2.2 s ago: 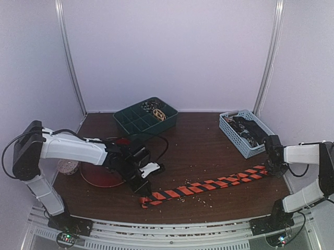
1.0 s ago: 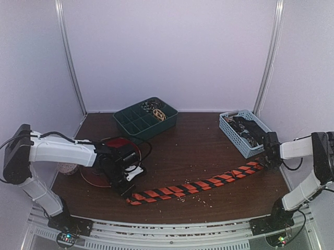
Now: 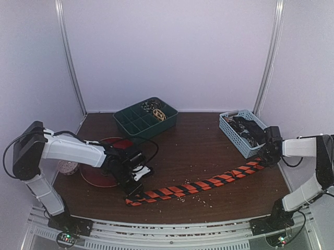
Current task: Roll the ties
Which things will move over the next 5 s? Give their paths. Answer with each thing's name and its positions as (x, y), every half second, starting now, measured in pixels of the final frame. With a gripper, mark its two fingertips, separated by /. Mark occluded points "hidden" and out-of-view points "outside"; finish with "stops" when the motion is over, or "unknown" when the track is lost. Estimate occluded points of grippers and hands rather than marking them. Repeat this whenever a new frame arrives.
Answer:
left gripper: (134, 201)/(144, 197) (134, 200)/(143, 196) (134, 199)/(143, 195) (133, 199)/(141, 196) (133, 200)/(137, 197) (134, 202)/(138, 200) (134, 204)/(137, 203) (134, 205)/(137, 204) (138, 200)/(142, 198) (140, 197)/(144, 195) (135, 200)/(140, 198)
right gripper: (262, 165)/(259, 159) (263, 165)/(260, 159) (264, 165)/(260, 158) (265, 165)/(262, 159) (266, 166)/(263, 160) (267, 166)/(263, 160) (265, 166)/(262, 160) (263, 166)/(260, 161) (263, 164)/(260, 158) (264, 163)/(260, 157) (258, 159)/(254, 153)

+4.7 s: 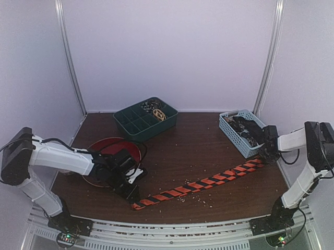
left gripper: (136, 204)/(140, 201) (135, 198)/(140, 196) (135, 201)/(139, 199) (133, 208)/(139, 204) (130, 205)/(136, 202) (125, 201)/(129, 199) (124, 203)/(129, 200) (124, 206)/(129, 201) (123, 207)/(129, 202) (124, 205)/(130, 201) (130, 196)/(134, 194)
right gripper: (264, 163)/(260, 157) (253, 156)/(249, 151) (237, 157)/(233, 153) (229, 161)/(226, 157) (216, 162)/(213, 158) (173, 174)/(171, 168) (151, 195)/(150, 190) (145, 201)/(144, 197) stops

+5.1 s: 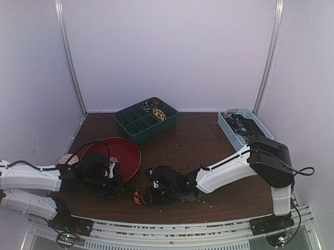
left gripper: (133, 193)/(136, 191) (130, 186)/(134, 184) (119, 198)/(122, 196) (130, 205)/(132, 198) (140, 200)/(142, 195) (144, 200)/(146, 197) (148, 201)/(151, 198) (151, 201)/(155, 199) stops
right gripper: (145, 202)/(143, 197) (144, 203)/(142, 198) (144, 203)/(142, 198) (144, 203)/(142, 198) (146, 203)/(144, 198) (151, 202)/(150, 196) (155, 196)/(152, 189) (157, 197)/(154, 191) (158, 200)/(156, 196) (159, 202)/(157, 198) (158, 199)/(157, 194)

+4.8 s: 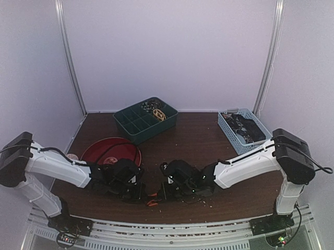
orange and navy striped tie: (207, 183) (208, 183) (208, 183) (208, 183) (208, 183) (208, 183) (208, 183) (209, 182) (211, 181) (213, 181) (214, 180)
left gripper: (151, 202)/(156, 199) (152, 202)/(157, 198) (153, 202)/(158, 197) (154, 202)/(159, 197) (152, 202)/(157, 197) (147, 204)/(151, 197) (147, 204)/(150, 197) (151, 201)/(155, 197) (155, 199)/(159, 195) (159, 197)/(163, 193) (163, 196)/(167, 192)
right gripper: (158, 199)/(156, 194) (159, 199)/(158, 194) (161, 197)/(159, 193) (163, 196)/(161, 190) (163, 197)/(161, 192) (163, 197)/(161, 192) (162, 197)/(161, 193) (162, 197)/(160, 193) (165, 197)/(164, 192) (168, 197)/(167, 191) (172, 193)/(170, 186)

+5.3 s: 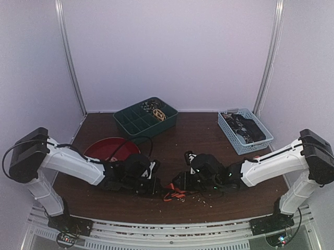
left gripper: (165, 196)/(170, 191) (165, 197)/(171, 193) (163, 197)/(170, 194) (157, 201)/(166, 194) (157, 204)/(166, 196) (157, 204)/(166, 198) (154, 204)/(164, 198) (143, 204)/(153, 197) (152, 207)/(160, 199) (153, 207)/(163, 200) (160, 204)/(168, 196)
right gripper: (175, 187)/(173, 180) (174, 190)/(172, 184) (171, 195)/(170, 190) (171, 195)/(169, 190) (170, 195)/(169, 189) (170, 194)/(169, 189) (170, 194)/(169, 189) (171, 195)/(169, 190) stops

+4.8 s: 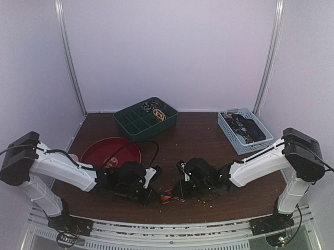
orange and navy striped tie: (213, 181) (213, 181) (213, 181) (213, 181) (213, 181) (213, 181) (213, 181) (213, 181) (215, 180) (217, 179) (220, 178)
left gripper: (158, 204)/(165, 196) (163, 204)/(171, 196) (164, 203)/(173, 197) (164, 203)/(174, 197) (164, 203)/(174, 197) (163, 201)/(172, 196) (149, 208)/(152, 201) (155, 206)/(160, 199) (161, 202)/(166, 196) (168, 196)/(173, 191) (173, 193)/(179, 188)
right gripper: (173, 196)/(171, 191) (173, 196)/(172, 191) (174, 195)/(173, 190) (176, 195)/(174, 190) (176, 195)/(174, 190) (177, 196)/(175, 191) (175, 195)/(174, 190) (176, 195)/(174, 190) (176, 195)/(175, 190) (179, 195)/(177, 189) (183, 193)/(181, 185)

